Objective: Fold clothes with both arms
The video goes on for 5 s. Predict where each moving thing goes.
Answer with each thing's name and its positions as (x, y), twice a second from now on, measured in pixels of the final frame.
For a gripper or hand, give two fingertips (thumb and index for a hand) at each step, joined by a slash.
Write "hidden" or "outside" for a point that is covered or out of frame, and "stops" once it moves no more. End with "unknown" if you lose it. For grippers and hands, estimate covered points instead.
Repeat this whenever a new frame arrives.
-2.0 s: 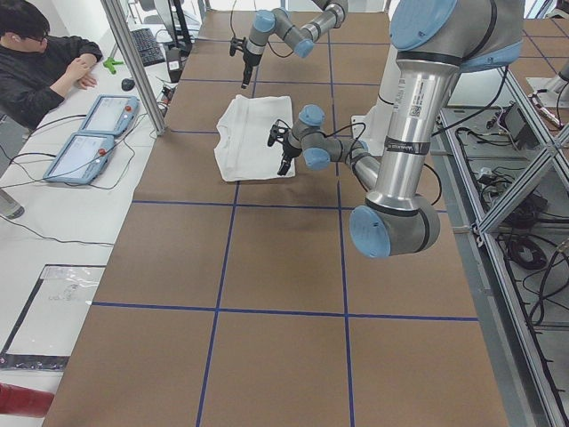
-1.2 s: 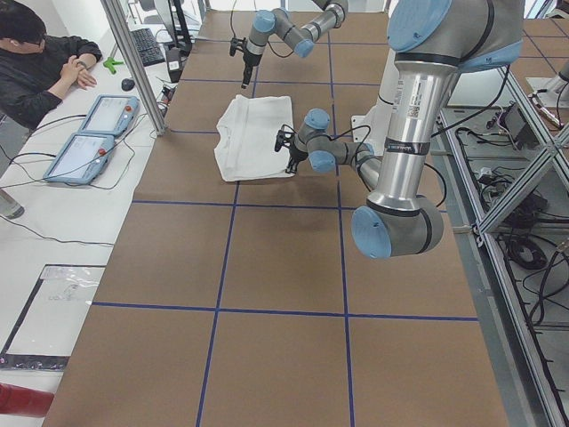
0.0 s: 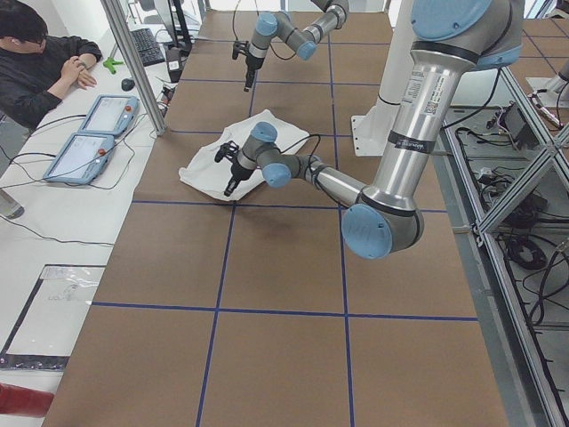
white shirt: (244, 157) (231, 159) (225, 161) (225, 162) (224, 163) (224, 163) (224, 163) (235, 154) (245, 147) (249, 142) (253, 138)
hand on the left: (76, 57)/(84, 63) (76, 57)/(84, 63) (76, 57)/(85, 63) (76, 58)/(85, 64) (76, 58)/(85, 64) (76, 58)/(85, 64) (76, 58)/(85, 64) (95, 59)/(106, 63) (110, 61)/(123, 62) outside outside
robot's left gripper: (226, 195)/(226, 195) (179, 189)/(179, 189) (174, 181)/(178, 176) (175, 179)/(188, 164) (177, 178)/(189, 163) (178, 178)/(189, 163) (179, 180)/(190, 164) (180, 179)/(191, 164) stops
robot's right gripper: (246, 92)/(248, 79) (247, 94)/(248, 82) (245, 99)/(246, 87) (233, 121)/(237, 110) (234, 130)/(237, 121) (231, 135)/(234, 127) (232, 133)/(232, 132) (235, 128)/(236, 127) (265, 114)/(265, 114) (272, 108)/(272, 106) (264, 106)/(266, 97)

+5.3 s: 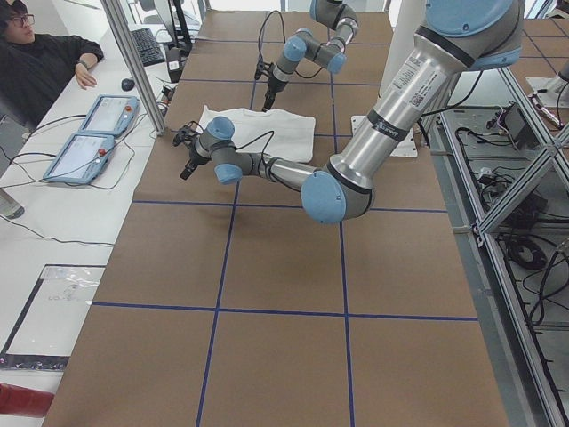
robot's right gripper: (264, 112)/(267, 98) (283, 123)/(284, 108) (292, 128)/(293, 113) (296, 130)/(296, 114) (296, 129)/(296, 113) (299, 118)/(298, 102) (301, 104)/(300, 88) (297, 105)/(296, 90) (285, 116)/(284, 102) (279, 119)/(279, 105) (277, 115)/(276, 100)

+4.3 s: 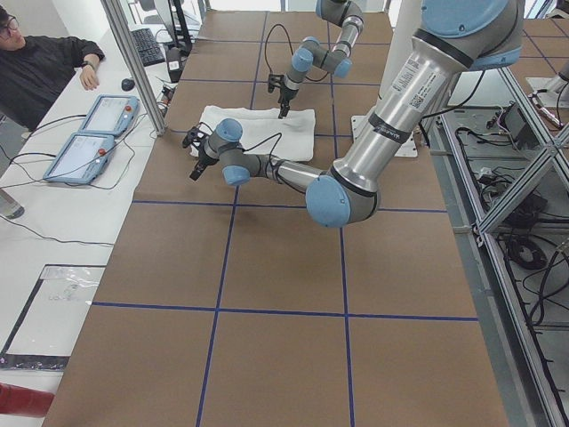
robot's left gripper: (192, 177)/(203, 161) (193, 178)/(203, 162) (193, 178)/(204, 162) (197, 171)/(209, 155) (234, 158)/(243, 139) (284, 152)/(289, 133) (311, 156)/(312, 138) (308, 159)/(307, 142) (306, 163)/(305, 146) (305, 160)/(305, 147) (304, 156)/(304, 148)
robot's right gripper: (280, 119)/(280, 105) (278, 117)/(277, 103) (274, 107)/(273, 92) (275, 95)/(274, 80) (282, 89)/(281, 77) (293, 90)/(293, 83) (296, 92)/(296, 85) stops

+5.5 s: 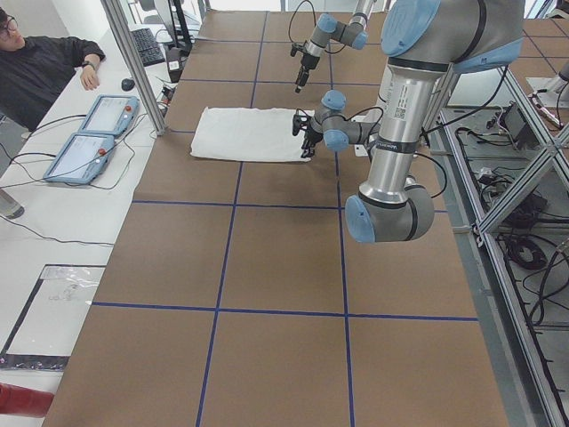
robot's right gripper: (297, 94)/(297, 86) (297, 94)/(297, 86) (297, 94)/(297, 86) (297, 94)/(297, 86) (299, 97)/(300, 89) (305, 110)/(312, 103) (305, 116)/(315, 109) (303, 121)/(314, 114) (303, 122)/(313, 115) (302, 123)/(311, 117) (300, 125)/(306, 122)

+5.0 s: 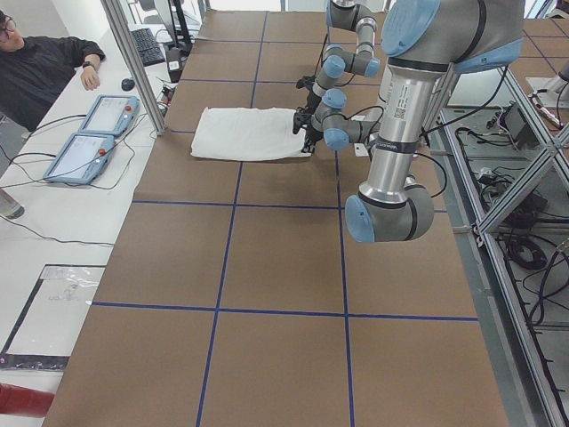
white shirt: (253, 133) (267, 129) (281, 125) (287, 122) (283, 123) (279, 126) (275, 129) (272, 131) stops
robot's left gripper: (303, 152)/(303, 152) (304, 150)/(304, 150) (317, 126)/(317, 126) (326, 104)/(326, 104) (303, 107)/(303, 106) (276, 115)/(276, 115) (256, 129)/(256, 129) (244, 143)/(244, 143) (242, 146)/(243, 146) (236, 147)/(241, 136) (232, 151)/(242, 136)
robot's right gripper: (300, 125)/(305, 122) (300, 121)/(302, 121) (315, 95)/(316, 95) (323, 82)/(325, 82) (312, 82)/(313, 81) (292, 87)/(293, 87) (271, 96)/(272, 95) (263, 109)/(264, 108) (262, 112)/(263, 111) (259, 116)/(266, 108) (272, 126)/(277, 115)

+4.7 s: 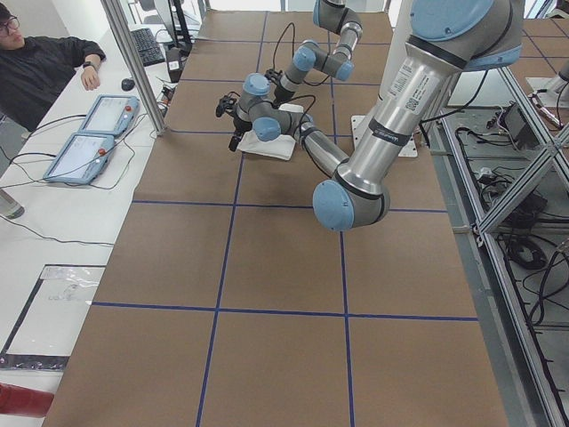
robot's left gripper: (233, 150)/(242, 135) (232, 151)/(242, 136) (233, 151)/(242, 136) (234, 151)/(242, 135) (246, 151)/(250, 135) (252, 150)/(254, 135) (237, 156)/(236, 141) (210, 165)/(208, 150) (212, 157)/(212, 141) (228, 148)/(235, 132) (219, 179)/(234, 164)
robot's right gripper: (266, 121)/(273, 111) (268, 128)/(272, 116) (244, 123)/(248, 110) (225, 108)/(229, 94) (224, 103)/(228, 90) (231, 97)/(233, 85) (232, 97)/(234, 85) (232, 97)/(234, 85) (234, 95)/(237, 83) (251, 65)/(251, 55) (264, 34)/(261, 23)

